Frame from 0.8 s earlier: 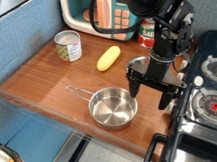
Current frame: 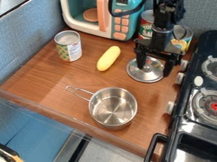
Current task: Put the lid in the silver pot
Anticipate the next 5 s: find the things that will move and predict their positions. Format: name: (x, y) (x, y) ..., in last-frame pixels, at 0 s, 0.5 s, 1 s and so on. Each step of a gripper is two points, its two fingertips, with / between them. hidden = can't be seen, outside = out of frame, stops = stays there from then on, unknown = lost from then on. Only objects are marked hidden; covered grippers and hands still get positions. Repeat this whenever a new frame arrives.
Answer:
round silver lid: (146, 69) (146, 69) (146, 69) (146, 70) (144, 70) (143, 71) (146, 65) (141, 67) (130, 82) (121, 97) (116, 102)
black robot gripper: (140, 69)/(165, 76) (144, 62)/(167, 69) (143, 64)/(164, 71) (139, 69)/(159, 75) (136, 68)/(155, 75) (138, 70)/(149, 73) (141, 65)/(150, 67) (135, 65)/(145, 68) (124, 80)/(134, 83) (115, 94)/(125, 98) (109, 99)/(121, 103)

